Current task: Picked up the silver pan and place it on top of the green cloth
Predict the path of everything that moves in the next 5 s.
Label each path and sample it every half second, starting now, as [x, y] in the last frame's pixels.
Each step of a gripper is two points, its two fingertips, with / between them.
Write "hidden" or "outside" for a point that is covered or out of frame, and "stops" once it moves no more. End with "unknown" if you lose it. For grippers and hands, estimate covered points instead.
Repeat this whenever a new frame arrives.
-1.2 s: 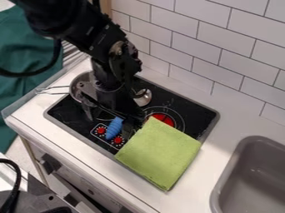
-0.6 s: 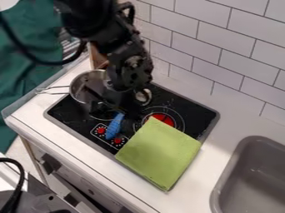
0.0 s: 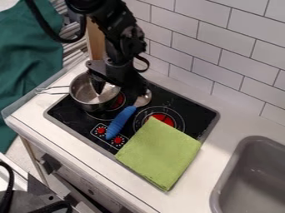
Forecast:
silver pan: [94, 91] [94, 91] [94, 91] [89, 95] [86, 85] [84, 105] [100, 140] [147, 144] [158, 142] [149, 142] [147, 142]
black robot gripper: [99, 94]/[130, 105] [98, 95]/[130, 103] [104, 99]/[123, 104] [106, 103]/[114, 105] [104, 94]/[109, 95] [104, 118]/[109, 121] [116, 158]/[123, 161] [165, 164]/[171, 168] [179, 162]/[184, 165] [169, 164]/[175, 167] [161, 153]/[175, 162]

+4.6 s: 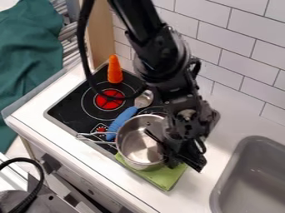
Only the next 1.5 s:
black robot gripper: [166, 164]/[172, 168] [159, 150]/[175, 160] [153, 137]/[179, 153] [147, 126]/[182, 147]

